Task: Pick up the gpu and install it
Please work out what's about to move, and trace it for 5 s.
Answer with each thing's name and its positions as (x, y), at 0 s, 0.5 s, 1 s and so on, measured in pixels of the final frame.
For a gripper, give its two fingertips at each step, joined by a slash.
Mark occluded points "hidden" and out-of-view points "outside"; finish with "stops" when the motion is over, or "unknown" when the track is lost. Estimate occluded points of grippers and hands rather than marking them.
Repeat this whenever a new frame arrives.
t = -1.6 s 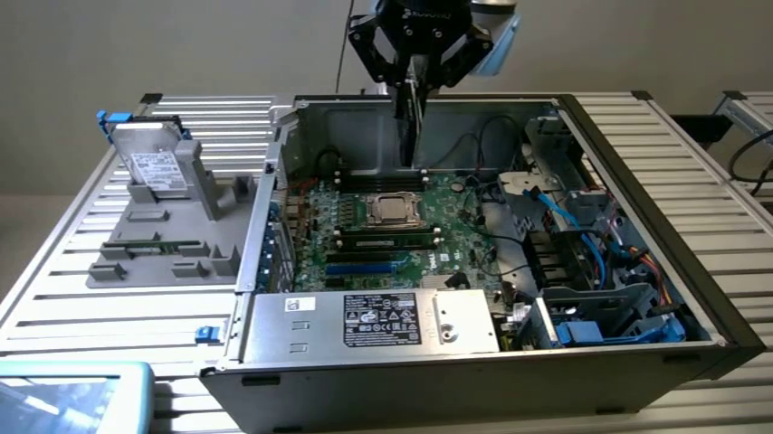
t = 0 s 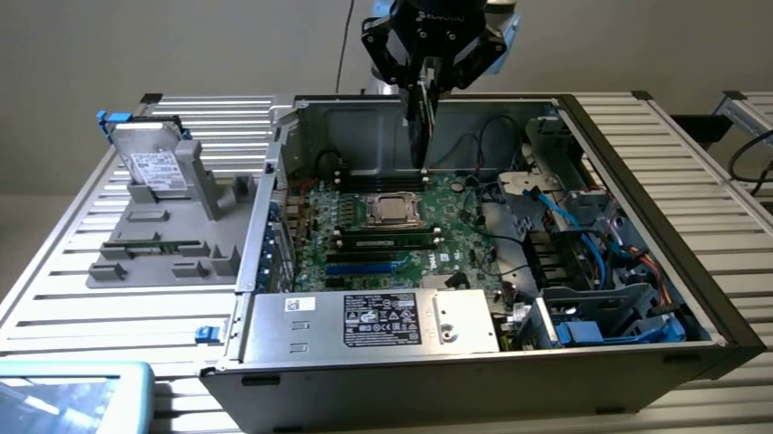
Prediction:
graphics card with black cooler: (422, 115) (420, 115) (419, 115) (417, 115) (415, 115) (412, 116) (410, 118) (408, 119) (406, 120) stops
gripper: (425, 112)/(408, 111) (424, 112)/(408, 111) (421, 110)/(405, 110) (419, 111)/(403, 112) (417, 112)/(401, 114) (415, 114)/(400, 116) (413, 115)/(399, 119) (411, 116)/(398, 121) (410, 118)/(398, 123) (411, 120)/(400, 126) (413, 122)/(403, 129)

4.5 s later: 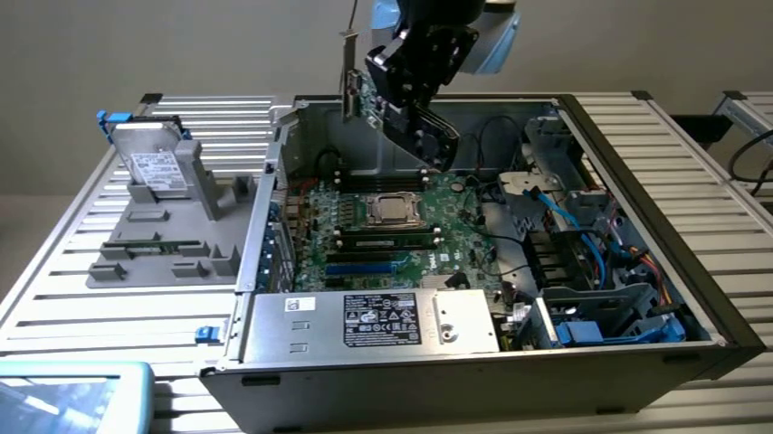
graphics card with black cooler: (403, 122) (403, 123) (402, 125) (402, 127) (401, 129) (400, 132) (400, 135) (400, 137) (400, 141) (401, 145) (402, 148)
gripper: (411, 120)/(400, 126) (413, 122)/(403, 129) (414, 123)/(405, 131) (414, 125)/(407, 134) (414, 127)/(408, 136) (413, 130)/(408, 139) (412, 132)/(409, 142) (412, 134)/(410, 144) (411, 137)/(411, 147) (412, 140)/(414, 150) (413, 142)/(416, 153)

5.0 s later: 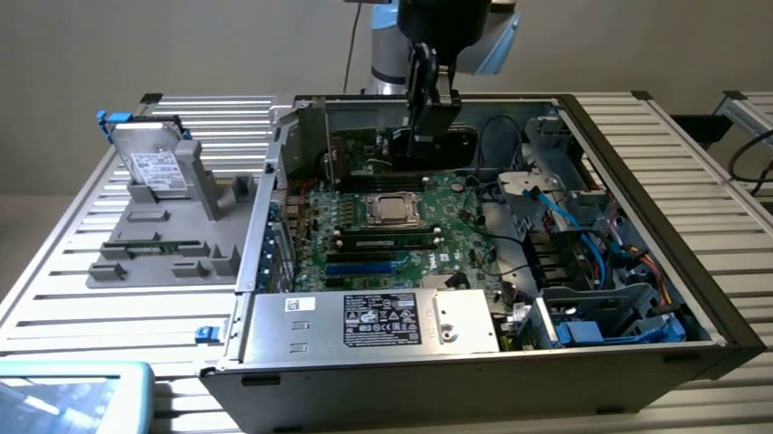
graphics card with black cooler: (402, 148) (402, 150) (401, 152) (395, 155) (386, 159) (377, 163) (369, 168) (368, 174) (367, 181) (365, 189) (364, 196)
gripper: (413, 142)/(416, 153) (413, 142)/(416, 153) (413, 145)/(416, 156) (410, 150)/(413, 160) (400, 154)/(402, 164) (390, 158)/(392, 167) (383, 161)/(385, 171) (383, 168)/(384, 178) (382, 176)/(383, 186) (380, 183)/(381, 193) (379, 190)/(380, 200)

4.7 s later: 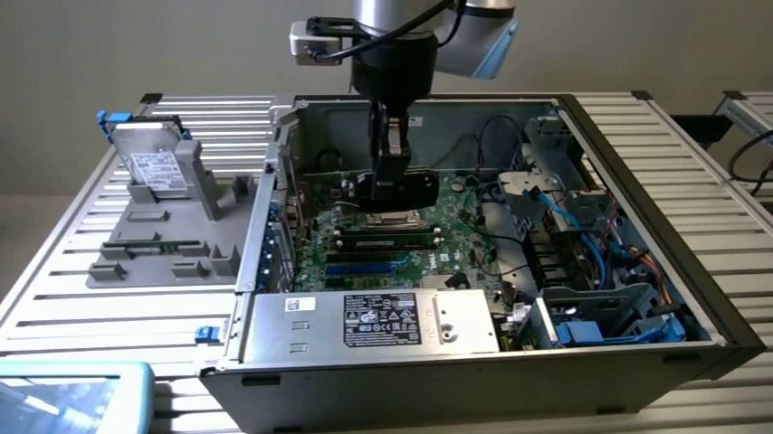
graphics card with black cooler: (365, 192) (364, 198) (363, 205) (363, 212) (362, 219) (362, 226) (362, 231) (360, 235) (358, 238) stops
gripper: (379, 185)/(381, 195) (379, 193)/(380, 203) (378, 199)/(380, 210) (378, 202)/(379, 213) (378, 211)/(379, 222) (378, 219)/(379, 230) (378, 224)/(378, 235) (376, 228)/(376, 240) stops

